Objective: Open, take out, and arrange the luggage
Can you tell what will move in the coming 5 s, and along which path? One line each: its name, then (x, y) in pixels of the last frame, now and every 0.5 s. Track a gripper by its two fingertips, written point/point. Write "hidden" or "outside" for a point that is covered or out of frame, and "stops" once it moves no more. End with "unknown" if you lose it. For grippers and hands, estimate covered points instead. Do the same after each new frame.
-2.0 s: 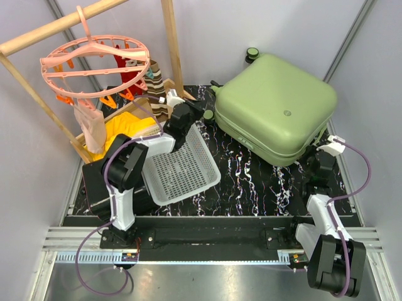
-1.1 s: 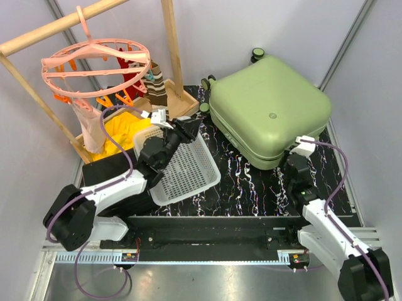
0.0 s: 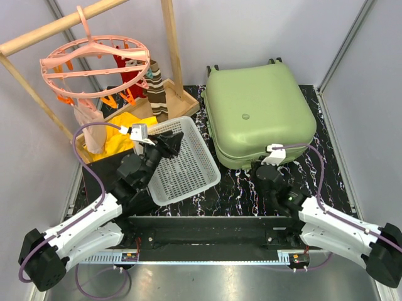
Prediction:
green hard-shell suitcase: (258, 115) (260, 116) (261, 115) (263, 114) (265, 114) (268, 113) (271, 113) (275, 114) stops
robot's left gripper: (172, 131)/(182, 132) (174, 133)/(185, 134) (200, 135)/(215, 139) (226, 127)/(245, 129) (226, 126)/(244, 128) (227, 125)/(244, 125) (225, 123)/(241, 123) (218, 133)/(234, 133) (220, 139)/(235, 137) (223, 140)/(238, 136) (225, 142)/(238, 137)
robot's right gripper: (253, 163)/(253, 163) (265, 161)/(265, 161) (269, 160)/(269, 160) (270, 161)/(270, 161) (276, 158)/(276, 158) (284, 155)/(284, 155) (294, 153)/(294, 153) (305, 153)/(305, 153) stops

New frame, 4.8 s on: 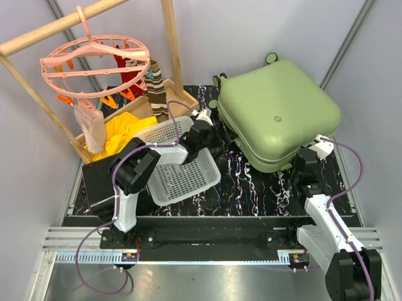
green hard-shell suitcase: (277, 114) (277, 114) (271, 112) (263, 111) (258, 110) (258, 112) (259, 115) (260, 116) (262, 117) (265, 117) (267, 120)
robot's left gripper: (224, 141)/(237, 136) (225, 144)/(238, 137) (226, 137)/(244, 136) (205, 128)/(226, 133) (173, 135)/(195, 140) (200, 127)/(222, 132) (229, 101)/(249, 105) (243, 105)/(259, 110) (237, 102)/(252, 106) (235, 103)/(251, 107) (219, 132)/(237, 137)
robot's right gripper: (303, 153)/(303, 153) (303, 153)/(303, 153) (303, 153)/(303, 153) (279, 150)/(279, 150) (245, 153)/(245, 153) (251, 160)/(251, 160) (250, 161)/(250, 161) (255, 162)/(255, 162) (269, 160)/(269, 160) (273, 161)/(273, 161) (282, 162)/(282, 162)

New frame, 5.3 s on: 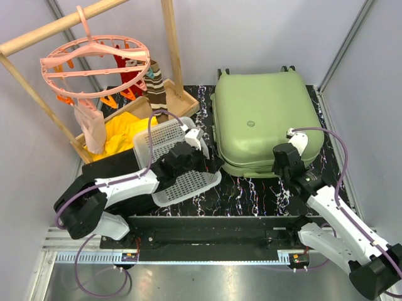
green hard-shell suitcase: (266, 122) (264, 123) (263, 122) (263, 121) (263, 121) (263, 121) (261, 122) (256, 125) stops
white perforated plastic basket: (178, 162) (179, 162) (178, 161) (178, 161) (178, 161) (178, 161) (176, 162) (171, 165) stops
black box: (117, 183) (117, 183) (117, 183) (117, 183) (117, 183) (117, 183) (115, 184) (110, 186) (107, 188) stops
robot's left gripper: (207, 158)/(224, 161) (223, 164)/(241, 172) (244, 175)/(254, 194) (259, 175)/(265, 194) (260, 172)/(266, 192) (261, 170)/(264, 177) (258, 173)/(258, 174) (249, 174)/(250, 176) (245, 173)/(246, 175) (243, 161)/(243, 161) (243, 153)/(245, 155)
robot's right gripper: (279, 161)/(279, 161) (270, 160)/(270, 160) (268, 160)/(268, 160) (268, 162)/(268, 162) (268, 162)/(268, 162) (268, 162)/(268, 162) (270, 162)/(270, 162) (280, 168)/(280, 168) (284, 169)/(284, 169) (289, 171)/(289, 171) (286, 167)/(286, 167)

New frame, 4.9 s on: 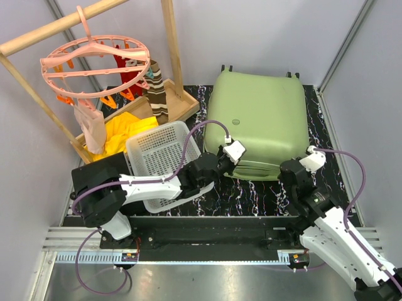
robot's left gripper: (243, 152)/(243, 152) (246, 157)/(254, 171) (252, 156)/(259, 172) (251, 156)/(260, 173) (252, 159)/(256, 166) (249, 164)/(249, 164) (240, 167)/(240, 167) (231, 164)/(231, 164) stops
robot's right gripper: (287, 168)/(287, 168) (282, 165)/(282, 165) (281, 165)/(281, 165) (279, 165)/(279, 165) (278, 166)/(278, 166) (283, 167)/(283, 167) (282, 167)/(282, 167) (288, 172)/(288, 172) (293, 170)/(296, 173) (278, 170)/(289, 177) (271, 167)/(283, 173)

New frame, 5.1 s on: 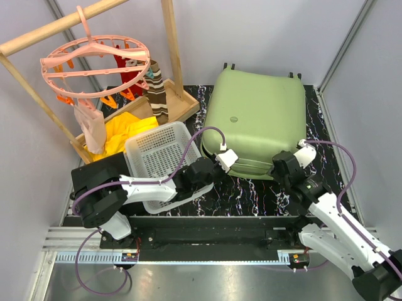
robot's right gripper: (273, 167)/(285, 173) (280, 167)/(287, 171) (276, 171)/(281, 174) (280, 171)/(284, 174) (284, 170)/(288, 172) (285, 170)/(292, 173) (276, 171)/(285, 176) stops

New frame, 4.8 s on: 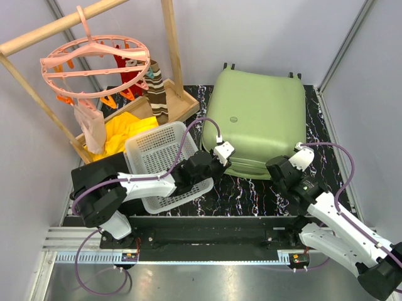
green hard-shell suitcase: (255, 124) (255, 124) (256, 117) (256, 115) stops
robot's left gripper: (230, 163)/(230, 163) (230, 163)/(230, 163) (225, 156)/(225, 156) (224, 154)/(224, 154) (220, 150)/(220, 150) stops
robot's right gripper: (278, 171)/(285, 174) (281, 171)/(287, 174) (282, 169)/(288, 172) (266, 165)/(274, 168) (264, 163)/(273, 165) (266, 163)/(272, 165) (275, 165)/(278, 166) (269, 163)/(277, 166) (264, 167)/(274, 168) stops

